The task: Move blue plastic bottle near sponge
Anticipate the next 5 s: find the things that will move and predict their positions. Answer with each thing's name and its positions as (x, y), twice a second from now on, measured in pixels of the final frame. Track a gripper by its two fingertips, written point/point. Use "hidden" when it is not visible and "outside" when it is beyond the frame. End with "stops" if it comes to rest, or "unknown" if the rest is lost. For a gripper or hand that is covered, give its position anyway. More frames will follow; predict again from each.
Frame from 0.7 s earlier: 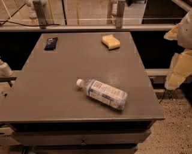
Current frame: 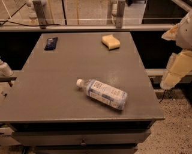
clear plastic bottle with blue label: (104, 94) (104, 94) (104, 94) (104, 94) (104, 91) (105, 86) (107, 74) (106, 65) (113, 61) (122, 58) (130, 52)
robot gripper with yellow fingers: (164, 87)/(163, 37) (140, 96)/(140, 46) (116, 105)/(118, 57) (98, 114)/(101, 68) (96, 105)/(99, 74) (98, 93)/(102, 74) (100, 81)/(104, 63) (100, 72)/(103, 54) (106, 68)/(110, 50) (116, 64)/(119, 48) (124, 58)/(126, 43)

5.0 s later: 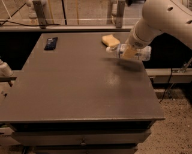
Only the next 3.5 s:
clear plastic bottle with blue label: (130, 52) (127, 51) (124, 50) (122, 49) (123, 49) stops
robot gripper with yellow fingers: (124, 58)/(126, 43) (122, 57)/(123, 42) (121, 56)/(120, 42) (119, 56)/(118, 41) (120, 57)/(120, 37) (123, 61)/(122, 31) (127, 63)/(127, 28) (129, 62)/(131, 27)

